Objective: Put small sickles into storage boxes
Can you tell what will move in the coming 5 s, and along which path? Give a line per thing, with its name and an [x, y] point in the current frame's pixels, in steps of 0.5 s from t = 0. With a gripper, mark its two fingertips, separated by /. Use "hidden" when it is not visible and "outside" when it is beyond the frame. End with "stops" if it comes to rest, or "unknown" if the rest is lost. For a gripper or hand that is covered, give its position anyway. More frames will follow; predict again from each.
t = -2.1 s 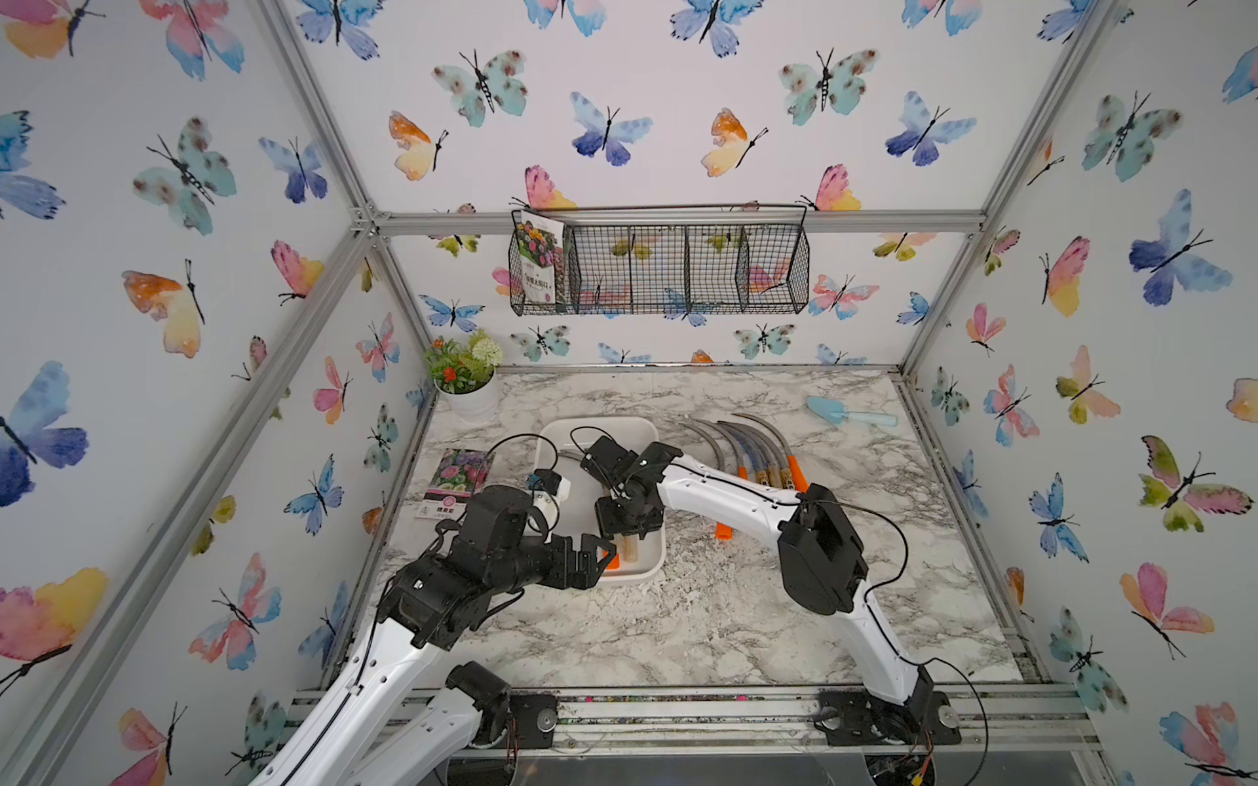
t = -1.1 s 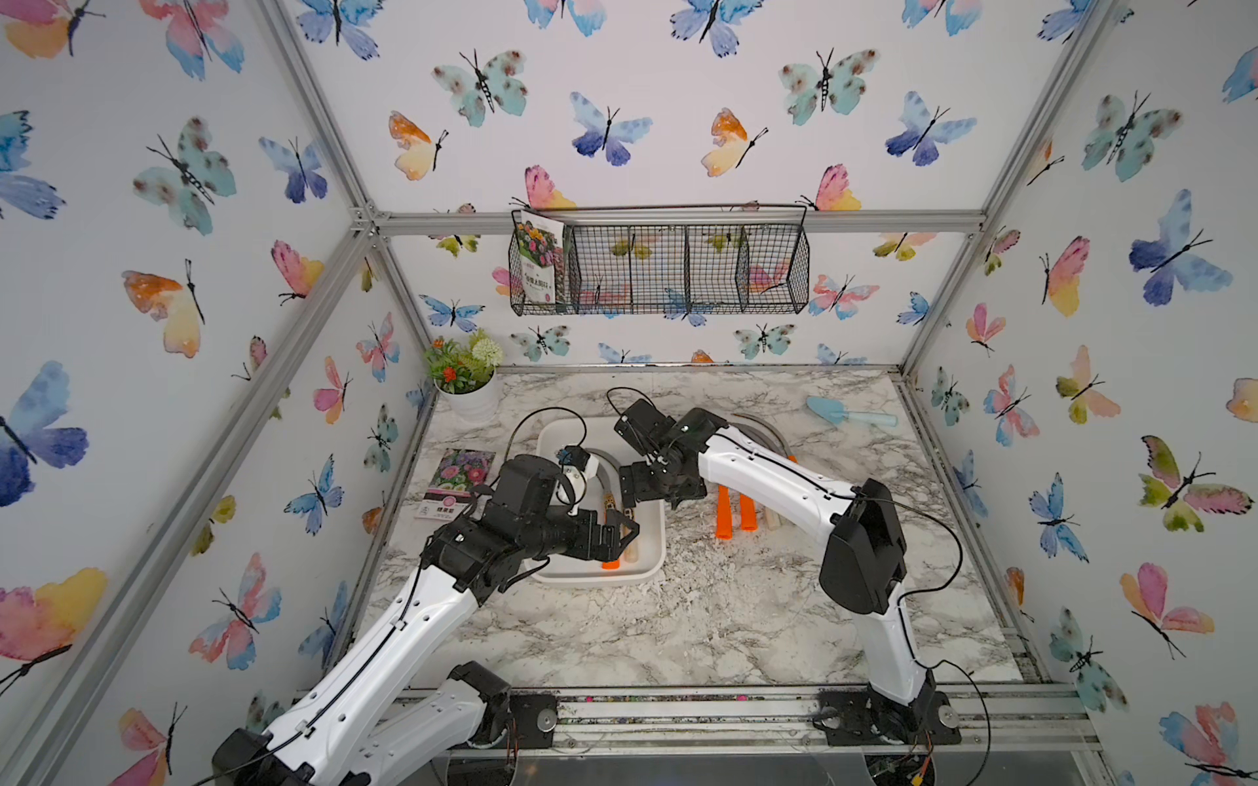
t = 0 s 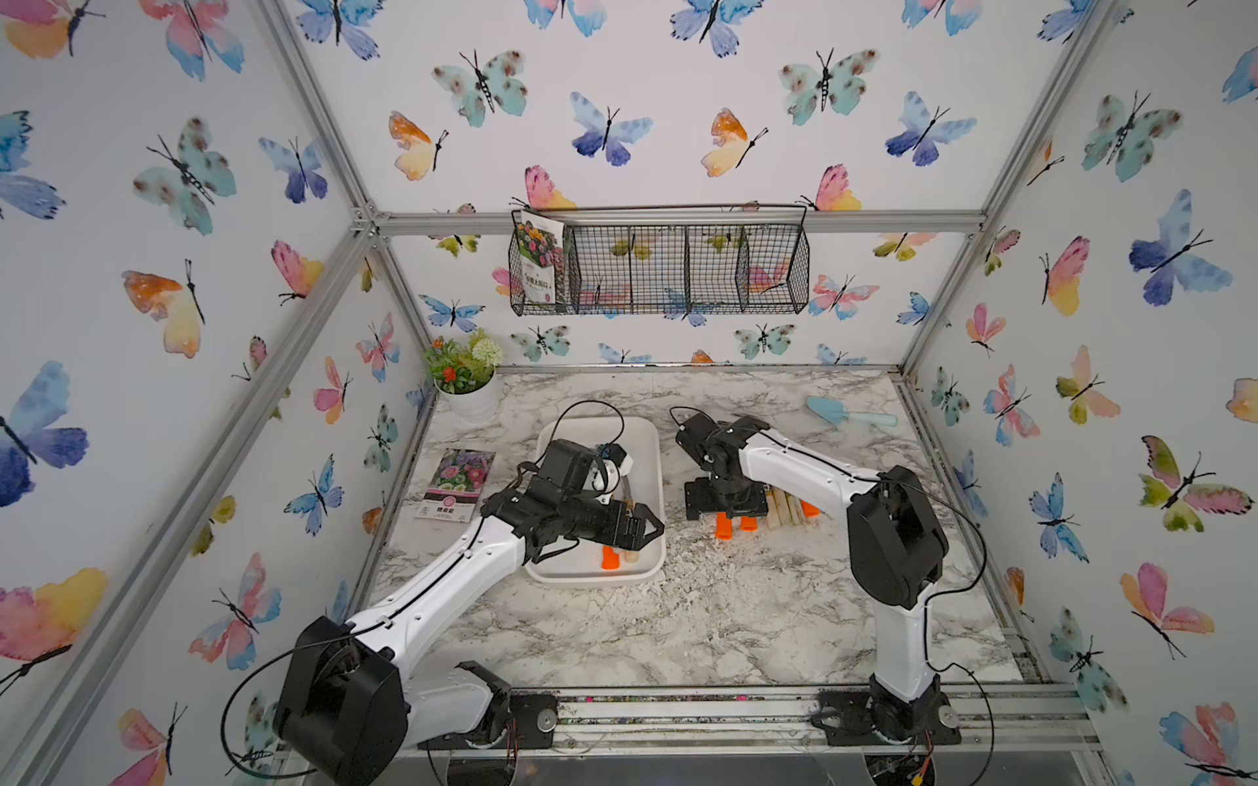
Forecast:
orange-handled sickle: [715, 474] [715, 474] [714, 475] [712, 477] [713, 470] [712, 460] [704, 453] [676, 451] [649, 448] [614, 472] [589, 490]
robot's left gripper: [620, 519]/[661, 528] [629, 517]/[669, 527] [634, 513]/[673, 523] [635, 514]/[674, 524] [637, 507]/[676, 517] [637, 507]/[676, 516] [633, 499]/[673, 510] [620, 502]/[662, 515] [600, 516]/[644, 528] [580, 525]/[626, 536] [565, 538]/[613, 548]
robot's right gripper: [698, 517]/[747, 515] [710, 522]/[739, 523] [718, 525]/[738, 525] [721, 527]/[733, 527] [721, 521]/[734, 521] [720, 509]/[734, 509] [718, 503]/[732, 503] [694, 492]/[708, 491] [658, 502]/[672, 500] [624, 522]/[637, 520] [603, 539]/[616, 537]

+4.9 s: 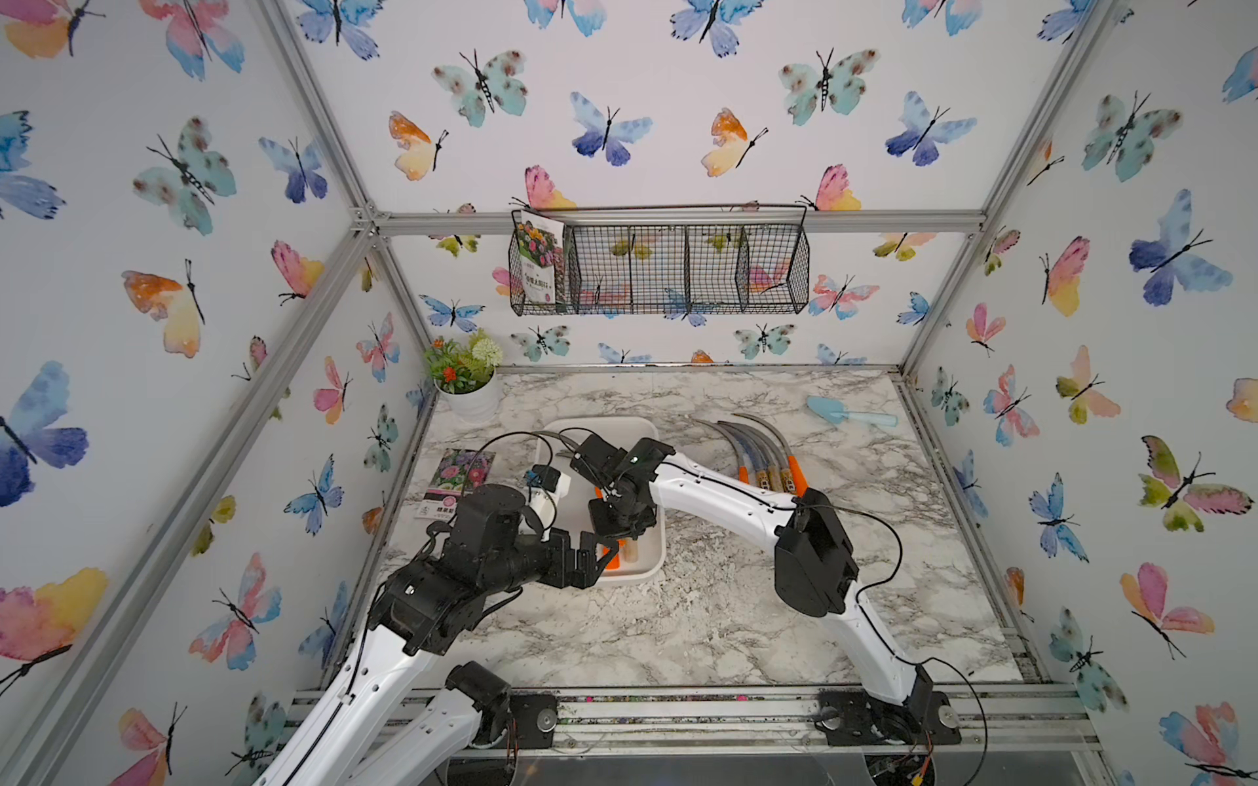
orange-handled sickle: [592, 489] [581, 495] [578, 503] [578, 503] [584, 513] stops
robot's left gripper: [567, 535]/[615, 545] [559, 541]/[608, 550] [558, 542]/[608, 551] [559, 541]/[609, 549] [560, 522]/[612, 526] [564, 516]/[615, 520] [578, 516]/[627, 520] [596, 515]/[643, 519] [608, 516]/[653, 521] [620, 509]/[663, 515] [625, 507]/[667, 514]
robot's right gripper: [606, 536]/[619, 533] [587, 539]/[602, 536] [583, 540]/[616, 534] [594, 529]/[632, 522] [612, 542]/[659, 534] [629, 532]/[677, 524] [645, 509]/[694, 504] [685, 509]/[734, 507] [708, 509]/[754, 508] [722, 515]/[760, 515] [738, 525]/[757, 525]

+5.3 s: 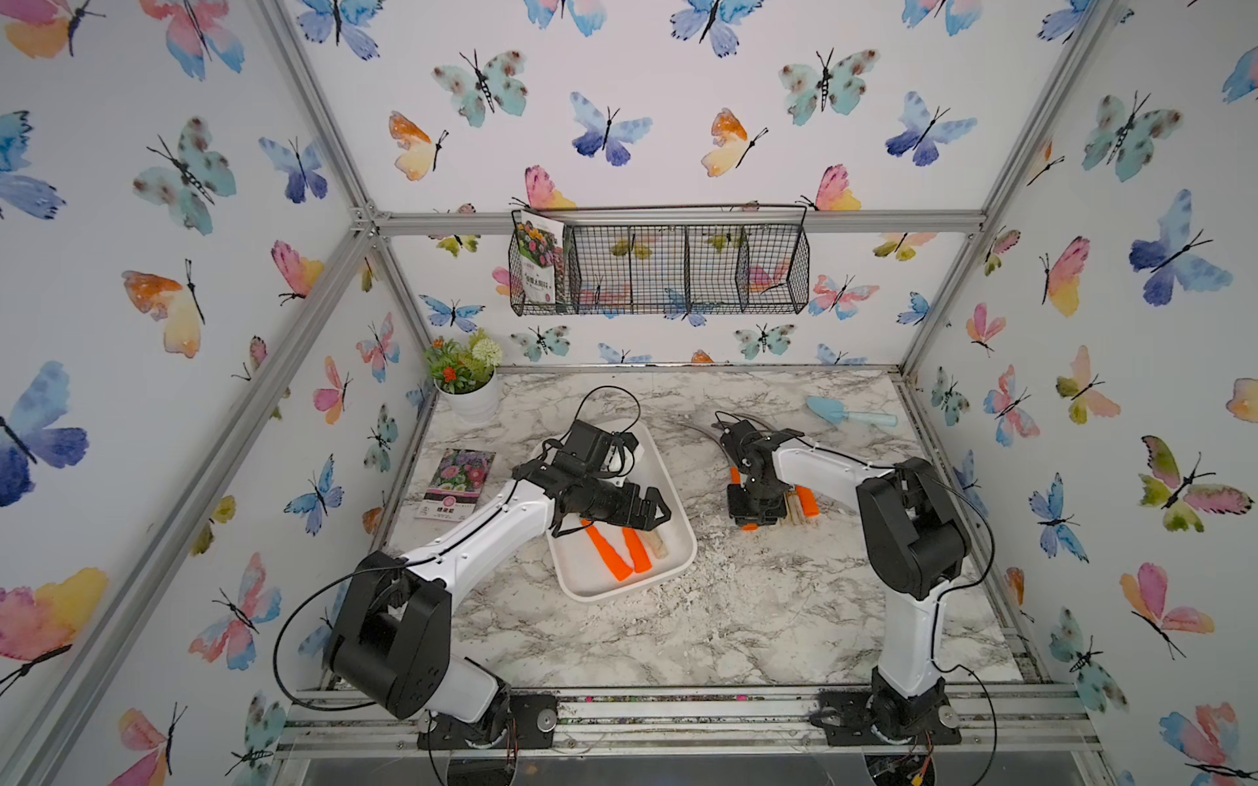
orange-handled sickle: [733, 472] [733, 469] [733, 469] [732, 474] [731, 474] [732, 472] [734, 467] [733, 458] [721, 450] [679, 448] [639, 472]
robot's left gripper: [625, 508]/[667, 514] [626, 507]/[667, 513] [625, 504]/[667, 510] [624, 505]/[666, 511] [623, 506]/[665, 513] [623, 506]/[665, 513] [623, 507]/[665, 513] [622, 506]/[665, 512] [617, 498]/[661, 505] [601, 513]/[647, 519] [581, 527]/[628, 534]
robot's right gripper: [741, 523]/[756, 524] [740, 516]/[754, 516] [744, 510]/[758, 511] [742, 517]/[755, 517] [727, 514]/[750, 515] [730, 514]/[742, 514] [731, 506]/[743, 506] [735, 498]/[747, 498] [726, 492]/[739, 492] [689, 490]/[702, 488] [646, 516]/[658, 513]

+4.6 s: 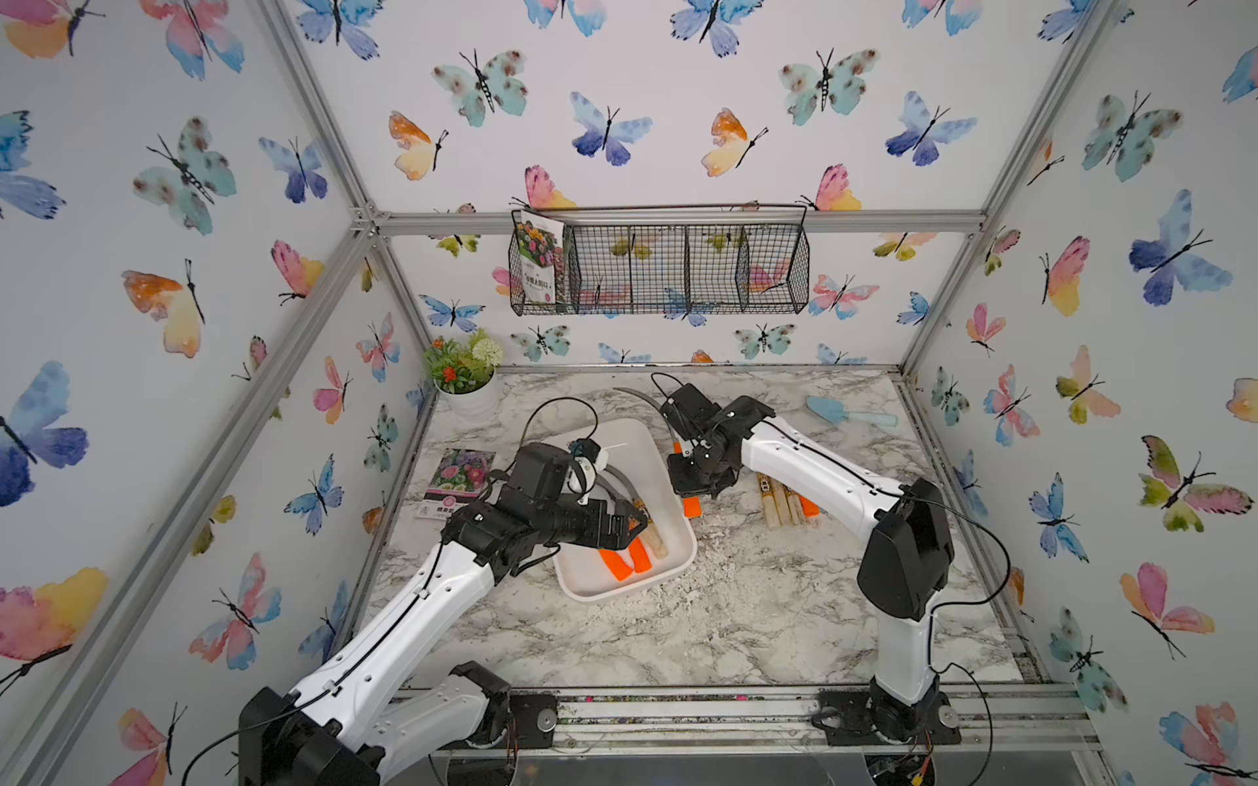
orange-handled sickle: [670, 448] [631, 477] [620, 494] [610, 511] stops
robot's left gripper: [598, 515]/[644, 521] [576, 530]/[624, 537] [552, 548]/[601, 554] [541, 560]/[591, 565] [543, 555]/[594, 559] [559, 540]/[609, 544] [587, 522]/[636, 522] [631, 525]/[682, 527] [647, 507]/[699, 507] [679, 498]/[732, 499] [700, 501]/[752, 502]
robot's right gripper: [679, 492]/[692, 490] [641, 524]/[653, 521] [625, 551]/[637, 547] [613, 549]/[629, 544] [602, 541]/[637, 531] [614, 511]/[664, 502] [661, 499]/[710, 494] [701, 490]/[751, 490] [735, 485]/[784, 491] [768, 482]/[818, 492] [787, 486]/[837, 501]

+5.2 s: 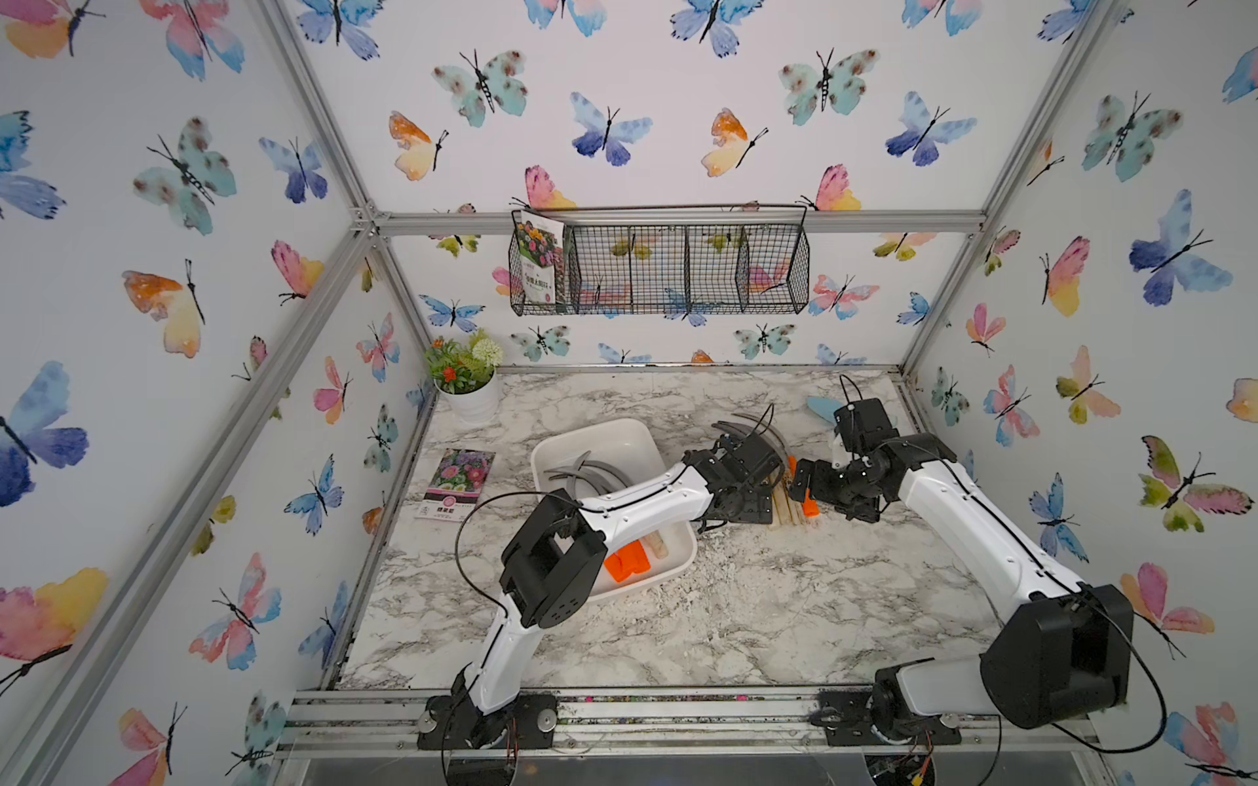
wooden-handled sickle: [755, 468] [755, 468] [755, 468] [755, 468] [752, 466] [746, 466] [738, 464] [728, 466] [718, 470] [708, 470] [696, 466]
robot's left gripper: [707, 505]/[759, 506] [729, 497]/[779, 500] [726, 505]/[775, 511] [726, 502]/[774, 507] [718, 492]/[766, 496] [702, 492]/[747, 499] [703, 493]/[732, 498] [707, 497]/[717, 498] [706, 503]/[716, 504] [705, 502]/[716, 503] [703, 493]/[714, 494]
robot's right gripper: [790, 493]/[839, 509] [796, 505]/[845, 524] [799, 509]/[848, 527] [805, 513]/[855, 532] [807, 514]/[858, 533] [805, 514]/[856, 533] [805, 514]/[856, 532] [802, 512]/[853, 530] [799, 508]/[849, 526] [796, 506]/[845, 524] [791, 496]/[839, 514]

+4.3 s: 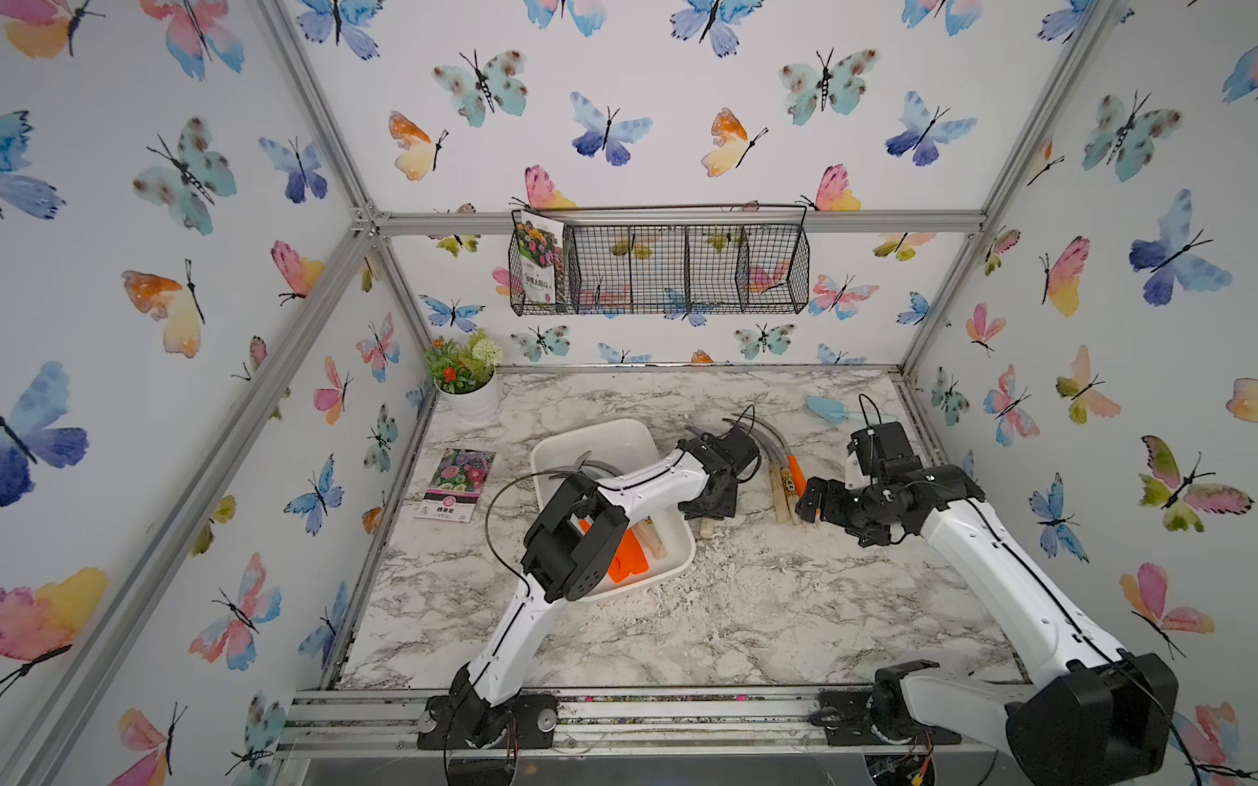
wooden-handled sickle: [714, 472] [702, 468] [690, 464] [678, 460] [640, 473] [607, 495] [579, 514] [576, 521] stops
robot's left gripper: [702, 506]/[713, 508] [706, 496]/[717, 497] [697, 490]/[708, 491] [672, 497]/[684, 497] [636, 516]/[649, 515] [596, 537]/[609, 535] [579, 546]/[590, 543] [574, 543]/[603, 537] [575, 520]/[626, 511] [597, 514]/[648, 514] [628, 511]/[677, 521]
robot's right gripper: [797, 509]/[846, 527] [793, 500]/[842, 517] [783, 493]/[830, 510] [745, 496]/[793, 507] [704, 509]/[753, 515] [673, 528]/[723, 530] [669, 529]/[719, 531] [668, 520]/[719, 521] [679, 517]/[732, 516] [711, 510]/[762, 512] [733, 508]/[783, 511]

